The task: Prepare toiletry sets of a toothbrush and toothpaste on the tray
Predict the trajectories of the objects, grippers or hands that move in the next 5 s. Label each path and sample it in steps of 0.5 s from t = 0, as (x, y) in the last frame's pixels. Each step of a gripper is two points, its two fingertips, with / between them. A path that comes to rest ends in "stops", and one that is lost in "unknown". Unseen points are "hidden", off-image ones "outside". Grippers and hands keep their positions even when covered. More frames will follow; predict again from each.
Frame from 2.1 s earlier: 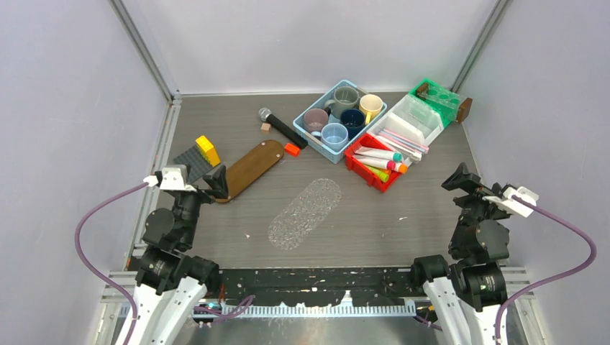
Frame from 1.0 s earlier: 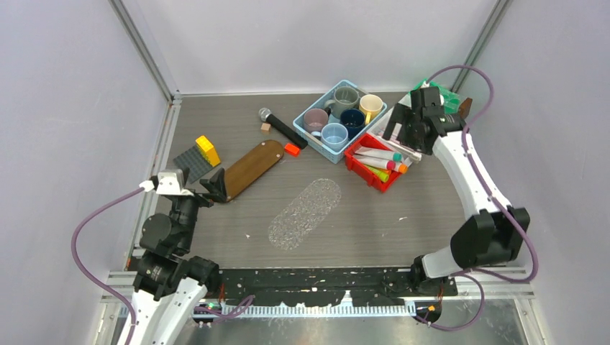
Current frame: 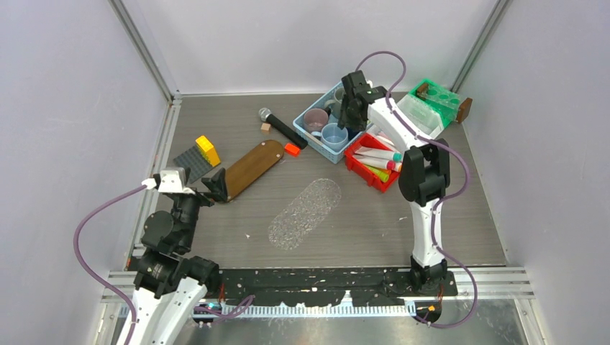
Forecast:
light blue mug: (334, 136) (333, 136) (334, 135) (333, 139) (322, 154) (311, 169) (306, 175) (303, 178) stops
robot's left gripper: (190, 167)/(222, 167) (190, 167)/(223, 167) (192, 167)/(224, 167) (196, 161)/(229, 163) (209, 150)/(241, 157) (245, 149)/(271, 156) (275, 160)/(295, 164) (287, 159)/(297, 162) (282, 168)/(294, 170) (283, 169)/(295, 170) (285, 171)/(286, 171)
robot's right gripper: (343, 128)/(354, 130) (342, 137)/(349, 138) (346, 138)/(350, 138) (350, 129)/(353, 129) (344, 130)/(347, 129) (325, 159)/(328, 157) (316, 164)/(319, 162) (314, 166)/(316, 164) (314, 169)/(316, 167) (311, 168)/(314, 166) (307, 167)/(311, 165)

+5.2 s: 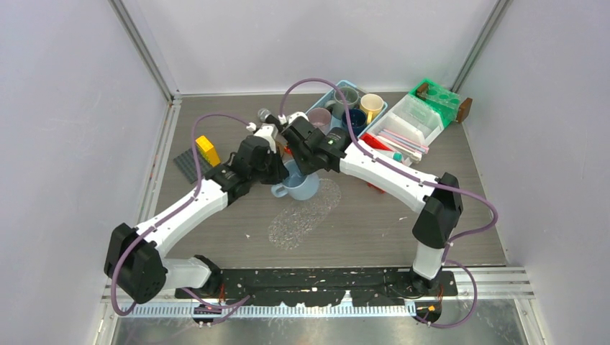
light blue mug: (299, 181) (284, 171) (271, 160) (268, 156) (266, 153) stops
robot's left gripper: (284, 172)/(286, 172) (266, 170)/(268, 169) (253, 160)/(254, 158) (247, 159)/(249, 157) (250, 156)/(251, 154) (243, 158)/(258, 143) (232, 134)/(259, 133) (239, 127)/(259, 134) (246, 132)/(261, 140) (253, 137)/(261, 141) (255, 136)/(258, 137)
robot's right gripper: (305, 167)/(311, 163) (304, 151)/(332, 142) (370, 143)/(404, 143) (405, 150)/(442, 156) (418, 158)/(455, 166) (418, 159)/(455, 167) (418, 161)/(455, 169) (416, 161)/(452, 168) stops

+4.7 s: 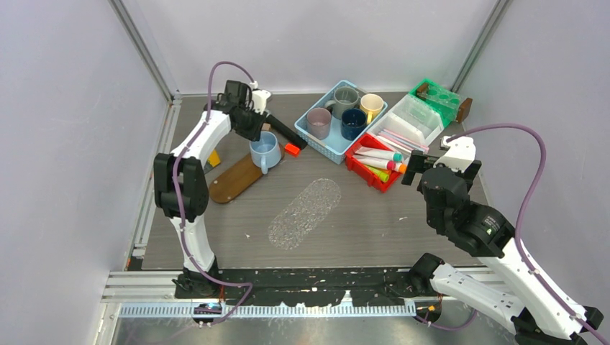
robot's left gripper: (254, 136)/(259, 138) (255, 136)/(260, 138) (257, 140)/(259, 140) (255, 141)/(257, 142) (248, 144)/(250, 144) (252, 146)/(254, 146) (251, 145)/(253, 145) (254, 143)/(256, 143) (249, 140)/(263, 139) (229, 126)/(257, 125) (222, 143)/(252, 146)
robot's right gripper: (413, 162)/(449, 168) (413, 162)/(449, 168) (413, 162)/(449, 168) (413, 162)/(449, 168) (413, 162)/(450, 168) (414, 162)/(450, 168) (414, 162)/(450, 168) (414, 162)/(450, 168) (414, 162)/(450, 168) (405, 158)/(441, 162) (402, 129)/(437, 136)

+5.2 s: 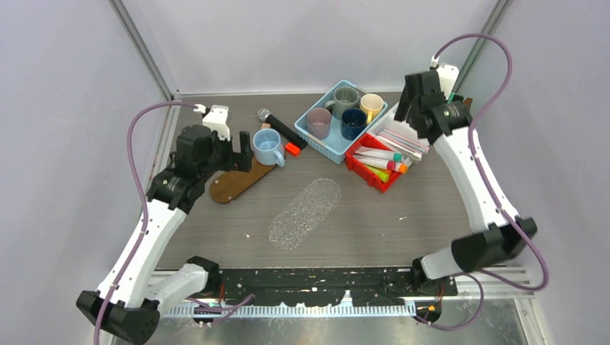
clear textured toothbrush holder: (417, 116) (417, 116) (417, 116) (417, 116) (417, 116) (415, 115) (408, 113) (372, 106) (340, 133) (322, 156) (316, 157)
robot's left gripper: (222, 148)/(252, 152) (220, 156)/(251, 164) (219, 157)/(250, 165) (221, 157)/(251, 166) (222, 158)/(252, 167) (222, 158)/(252, 167) (219, 156)/(250, 165) (235, 156)/(264, 163) (253, 149)/(280, 151) (270, 149)/(294, 147) (283, 150)/(299, 148)
robot's right gripper: (409, 116)/(440, 125) (424, 111)/(443, 122) (414, 110)/(434, 112) (410, 107)/(429, 103) (410, 108)/(423, 103) (412, 108)/(421, 104) (416, 92)/(424, 86) (387, 82)/(394, 75) (345, 114)/(352, 106) (328, 140)/(333, 130) (323, 142)/(328, 132)

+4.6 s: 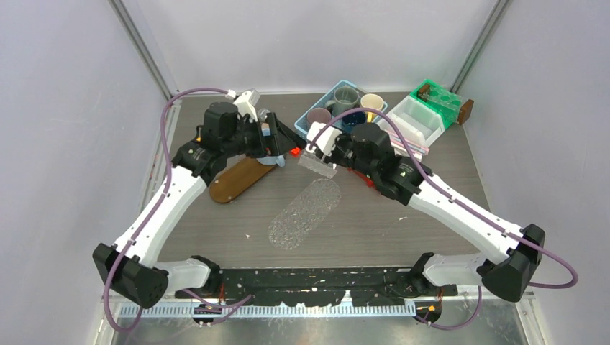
clear textured toothbrush holder: (319, 158) (315, 156) (310, 155) (300, 154) (286, 154) (278, 158) (281, 160) (284, 160) (285, 162) stops
robot's left gripper: (273, 146)/(294, 144) (288, 151)/(301, 149) (297, 159)/(303, 157) (294, 152)/(295, 152) (269, 143)/(270, 144) (260, 149)/(260, 149) (261, 149)/(262, 150) (266, 150)/(266, 151) stops
robot's right gripper: (326, 143)/(331, 134) (321, 143)/(326, 133) (318, 144)/(323, 134) (316, 153)/(324, 138) (316, 149)/(342, 132) (306, 155)/(333, 149) (315, 139)/(335, 144) (308, 140)/(315, 145) (304, 146)/(308, 149) (305, 157)/(310, 159) (304, 159)/(310, 160)

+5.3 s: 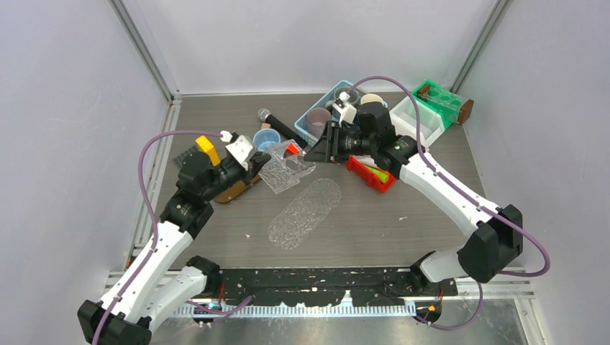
clear textured toothbrush holder: (286, 167) (285, 169) (282, 162) (262, 162) (246, 167) stops
robot's left gripper: (269, 154)/(269, 155) (268, 157)/(269, 158) (229, 146)/(255, 162) (192, 156)/(225, 159) (179, 161)/(213, 160) (178, 161)/(212, 160) (183, 162)/(216, 161) (206, 165)/(232, 162) (223, 175)/(248, 170) (231, 183)/(253, 175) (236, 178)/(257, 170)
robot's right gripper: (305, 159)/(310, 159) (301, 164)/(304, 163) (299, 154)/(302, 153) (273, 156)/(276, 155) (257, 159)/(260, 158) (257, 160)/(260, 158) (252, 157)/(263, 152) (270, 139)/(291, 130) (343, 151)/(371, 145) (410, 156)/(445, 160) (425, 162)/(461, 169)

